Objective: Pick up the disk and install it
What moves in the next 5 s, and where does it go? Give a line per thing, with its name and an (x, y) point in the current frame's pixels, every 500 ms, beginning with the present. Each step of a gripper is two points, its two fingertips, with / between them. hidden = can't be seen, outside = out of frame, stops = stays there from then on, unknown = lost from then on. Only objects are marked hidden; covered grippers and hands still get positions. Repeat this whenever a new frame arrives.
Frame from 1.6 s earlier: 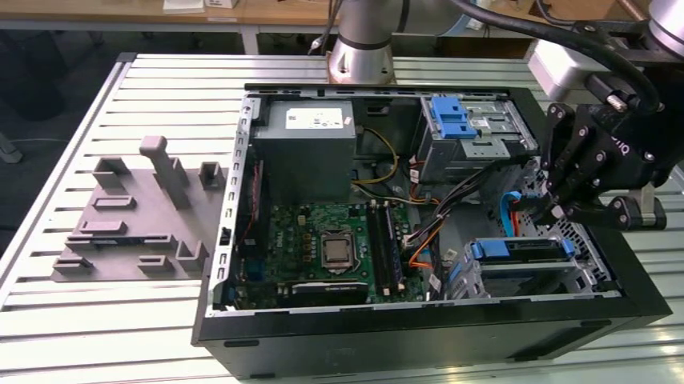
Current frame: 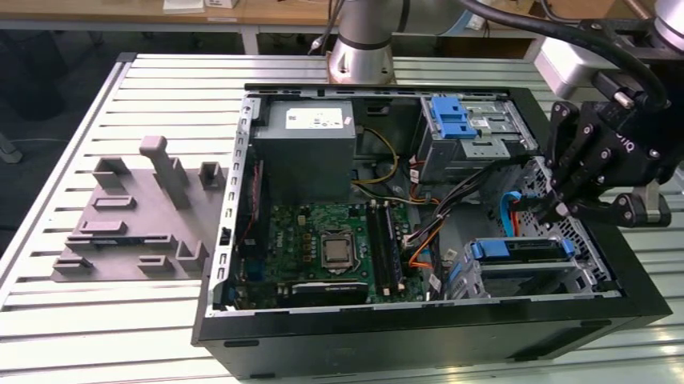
gripper: (544, 218)/(544, 218) (547, 216)/(547, 217) (551, 216)/(551, 217) (551, 216)/(552, 217) (552, 216)/(552, 217) (553, 216)/(553, 217) (556, 216)/(556, 216) stops

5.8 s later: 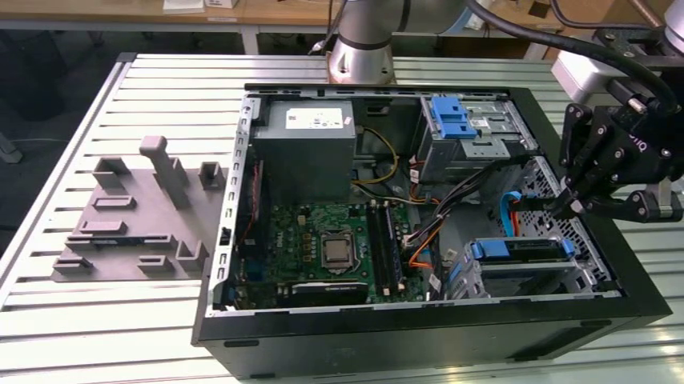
gripper: (559, 214)/(560, 215) (557, 210)/(557, 211) (553, 205)/(553, 205) (551, 202)/(551, 203) stops

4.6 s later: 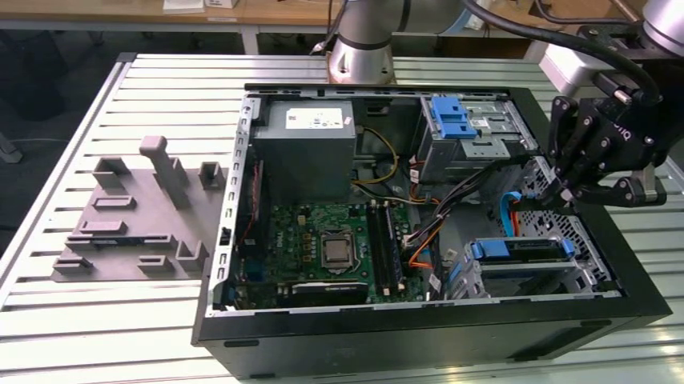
gripper: (550, 204)/(550, 204) (547, 205)/(547, 206) (544, 202)/(544, 203) (539, 198)/(545, 209) (537, 196)/(542, 206) (536, 193)/(541, 203) (537, 195)/(543, 205) (538, 198)/(544, 207) (537, 200)/(543, 210) (539, 204)/(545, 214) (542, 208)/(545, 212)

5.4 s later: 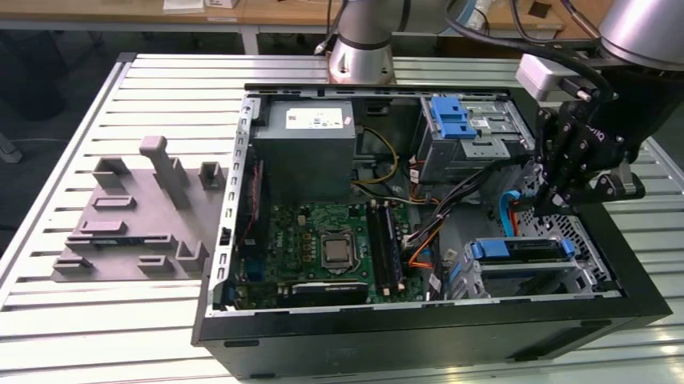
gripper: (541, 208)/(544, 212) (536, 208)/(539, 213) (535, 213)/(538, 218) (536, 219)/(539, 224) (536, 219)/(539, 224) (537, 220)/(540, 225) (539, 224)/(542, 229) (540, 224)/(542, 229) (540, 226)/(542, 231) stops

